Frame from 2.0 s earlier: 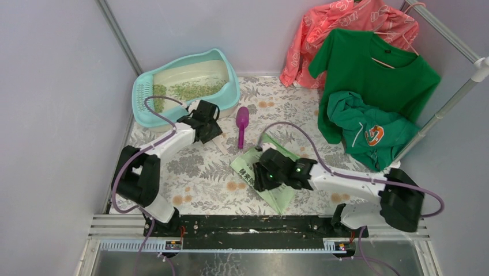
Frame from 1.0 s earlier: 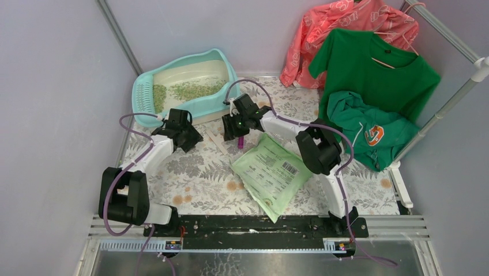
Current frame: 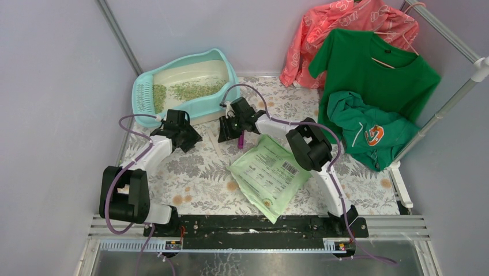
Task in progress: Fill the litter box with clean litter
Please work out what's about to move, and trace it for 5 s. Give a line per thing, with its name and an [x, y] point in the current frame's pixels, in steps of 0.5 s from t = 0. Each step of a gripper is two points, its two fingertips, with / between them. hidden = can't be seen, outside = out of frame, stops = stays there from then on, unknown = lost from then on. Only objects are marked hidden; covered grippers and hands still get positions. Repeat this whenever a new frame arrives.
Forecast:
tan bag clip: [219, 144] [219, 146] [224, 125] [231, 133] [239, 146] [240, 149] [242, 152] [245, 152] [249, 160] [252, 162] [253, 164]
robot's left gripper: [194, 144]/[200, 138] [195, 145]/[202, 139] [200, 135]/[212, 121] [208, 136]/[213, 120] [227, 149]/[236, 132] [230, 145]/[238, 132] [235, 139]/[235, 138] [239, 138]/[239, 137] [250, 143]/[250, 143] [253, 143]/[253, 143] [255, 143]/[254, 143]
robot's right gripper: [219, 141]/[222, 140] [219, 141]/[219, 141] [229, 126]/[229, 126] [245, 140]/[245, 140] [237, 147]/[237, 147] [236, 152]/[236, 152] [235, 153]/[235, 153] [248, 151]/[261, 140] [260, 152]/[269, 146] [253, 161]/[257, 157] [251, 159]/[251, 158]

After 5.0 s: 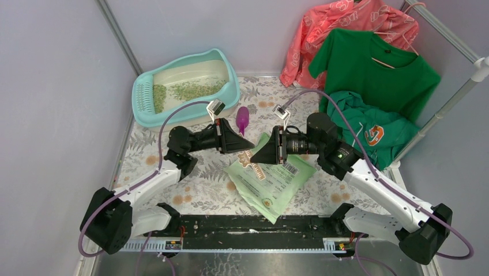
tan bag clip: [253, 164] [251, 159] [251, 143] [247, 138] [247, 140] [246, 140] [246, 140] [246, 141] stops
robot's left gripper: [255, 143]/[254, 143] [252, 130]/[251, 128] [240, 141]/[241, 139] [240, 147]/[241, 143] stops
robot's right gripper: [251, 159]/[251, 158] [251, 159]/[251, 159] [254, 145]/[254, 145] [249, 140]/[249, 140] [248, 142]/[248, 142] [247, 141]/[247, 141] [247, 142]/[247, 142] [248, 144]/[248, 144] [248, 144]/[248, 144] [248, 145]/[248, 145] [249, 149]/[252, 149]

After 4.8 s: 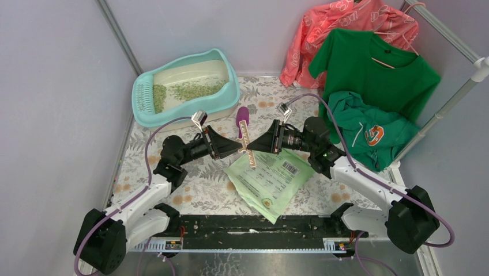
tan bag clip: [248, 144] [248, 145] [247, 143] [247, 143] [248, 144] [247, 145] [241, 147] [231, 146] [220, 143] stops
robot's left gripper: [242, 144]/[242, 143] [243, 145]/[243, 143] [243, 145]/[243, 143] [243, 145]/[242, 143] [242, 145]/[242, 144] [241, 145]/[241, 145] [234, 149]/[234, 149] [225, 150]/[225, 150] [213, 146]/[213, 146] stops
robot's right gripper: [247, 146]/[249, 146] [249, 149]/[251, 149] [247, 145]/[247, 145] [247, 145]/[247, 145] [247, 146]/[247, 146] [246, 146]/[249, 148] [262, 153]/[269, 152] [256, 200]/[265, 192] [253, 208]/[263, 196] [245, 208]/[256, 196] [255, 195]/[268, 185]

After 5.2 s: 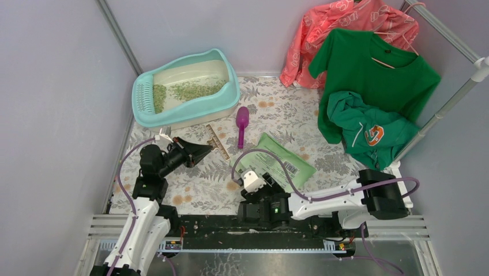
tan bag clip: [218, 142] [219, 143] [219, 146] [218, 145] [216, 144] [216, 144] [216, 150] [222, 168] [234, 186] [237, 184] [240, 182]
robot's left gripper: [212, 146]/[212, 146] [213, 147]/[213, 147] [213, 150]/[213, 150] [213, 149]/[213, 149] [211, 148]/[211, 148] [211, 148]/[211, 148] [211, 151]/[211, 151] [215, 172]/[215, 172] [228, 190]/[228, 190] [238, 190]/[238, 190] [238, 184]/[238, 184]
robot's right gripper: [259, 189]/[272, 179] [272, 178]/[274, 176] [262, 183]/[265, 180] [240, 218]/[241, 217] [246, 210]/[247, 209] [263, 194]/[265, 193] [273, 186]/[275, 184] [267, 185]/[269, 183] [264, 185]/[266, 183] [259, 185]/[261, 183] [252, 185]/[256, 182]

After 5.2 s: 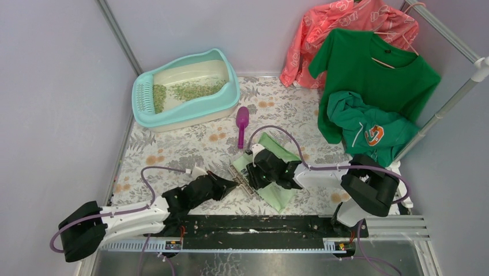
tan bag clip: [241, 181] [237, 182] [234, 183] [235, 182] [238, 179] [240, 175] [246, 174] [249, 172] [251, 171] stops
robot's left gripper: [237, 184]/[237, 184] [232, 187]/[232, 187] [230, 188]/[230, 188] [229, 188]/[229, 188] [233, 183]/[233, 183] [235, 178]/[235, 178] [241, 176]/[241, 176] [243, 178]/[243, 178] [247, 177]/[247, 176] [251, 178]/[255, 170] [249, 178]/[255, 170]
robot's right gripper: [250, 183]/[255, 180] [243, 179]/[248, 176] [244, 174]/[248, 172] [243, 171]/[248, 168] [249, 175]/[254, 172] [252, 175]/[255, 173] [253, 175]/[256, 174] [254, 175]/[256, 174] [256, 175]/[258, 173] [256, 176]/[264, 172] [264, 173]/[273, 168]

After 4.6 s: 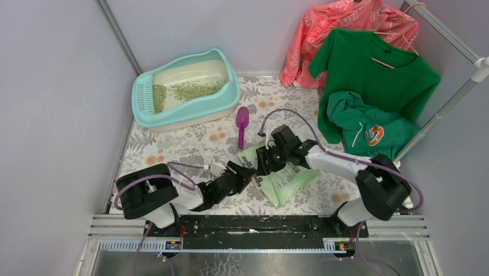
green litter bag: [278, 168] [278, 167] [279, 167] [280, 165] [282, 164] [285, 163] [283, 146] [273, 117] [269, 93] [280, 92] [291, 91]
tan bag clip: [252, 170] [252, 170] hidden hidden hidden [264, 155] [272, 131] [267, 97] [266, 71] hidden hidden
robot's left gripper: [250, 179]/[255, 170] [250, 176]/[256, 169] [256, 172]/[261, 169] [259, 171]/[265, 168] [259, 171]/[265, 168] [252, 158]/[259, 154] [235, 144]/[242, 140] [220, 146]/[227, 142] [217, 147]/[225, 143] stops
robot's right gripper: [257, 174]/[266, 169] [267, 177]/[277, 172] [265, 191]/[275, 183] [267, 192]/[275, 185] [265, 192]/[274, 185] [276, 181]/[276, 181] [285, 151]/[285, 151] [275, 113]/[275, 113] [276, 74]/[276, 74] [296, 76]/[305, 77] [288, 75]/[303, 75]

